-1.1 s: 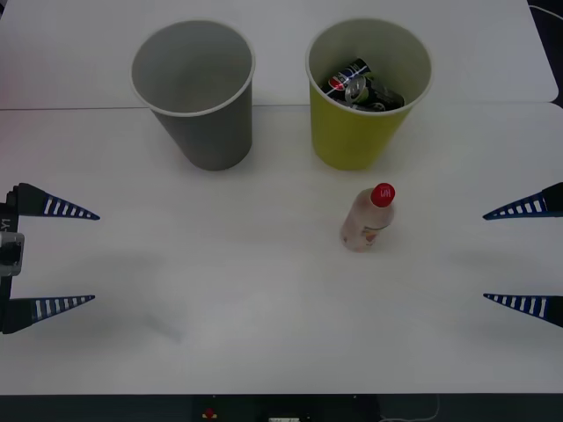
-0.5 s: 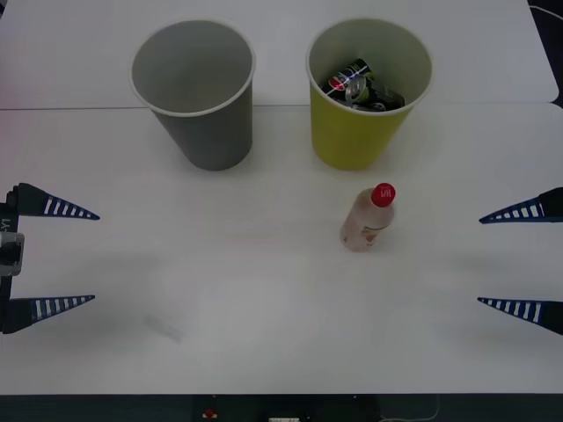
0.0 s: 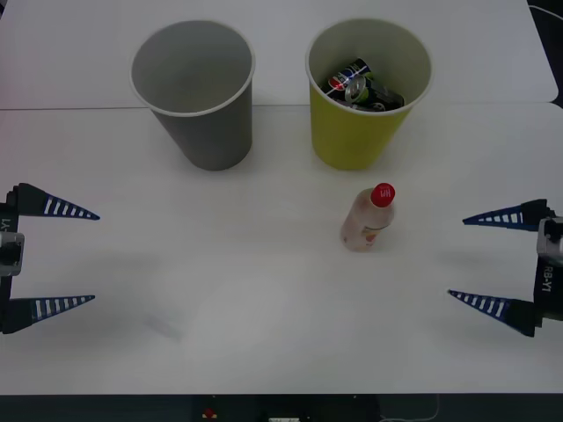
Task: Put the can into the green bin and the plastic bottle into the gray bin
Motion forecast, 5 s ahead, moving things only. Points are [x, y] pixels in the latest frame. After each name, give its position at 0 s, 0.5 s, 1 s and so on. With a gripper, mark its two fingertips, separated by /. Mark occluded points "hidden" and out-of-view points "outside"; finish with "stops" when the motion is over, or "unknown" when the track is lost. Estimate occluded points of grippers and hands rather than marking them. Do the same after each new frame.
plastic bottle with red cap: [368, 219] [368, 219] [368, 219] [368, 219] [368, 219] [368, 219] [364, 218] [364, 218] [367, 214] [372, 201] [378, 175]
robot's right gripper: [455, 290]/[467, 225] [428, 281]/[448, 223] [397, 269]/[422, 220] [368, 246]/[397, 205] [347, 236]/[377, 199] [333, 232]/[365, 196] [342, 220]/[354, 206] [344, 217]/[349, 210] [346, 219]/[351, 211] [349, 210]/[353, 202] [354, 186]/[360, 179]

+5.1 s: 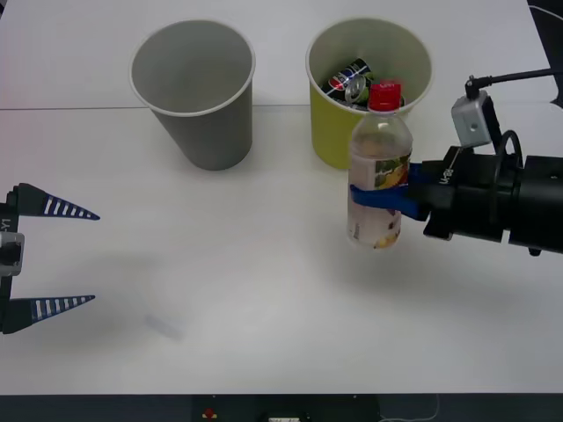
plastic bottle with red cap: [378, 171] [361, 103] [310, 36] [254, 4] [200, 2] [189, 12] [201, 79] [202, 92] [198, 94] stops
robot's right gripper: [353, 181]/[359, 174] [334, 116]/[341, 109] [287, 43]/[295, 37] outside outside outside outside [199, 22]/outside [283, 88]/[319, 32] [344, 173]/[372, 108] [397, 222]/[417, 152]

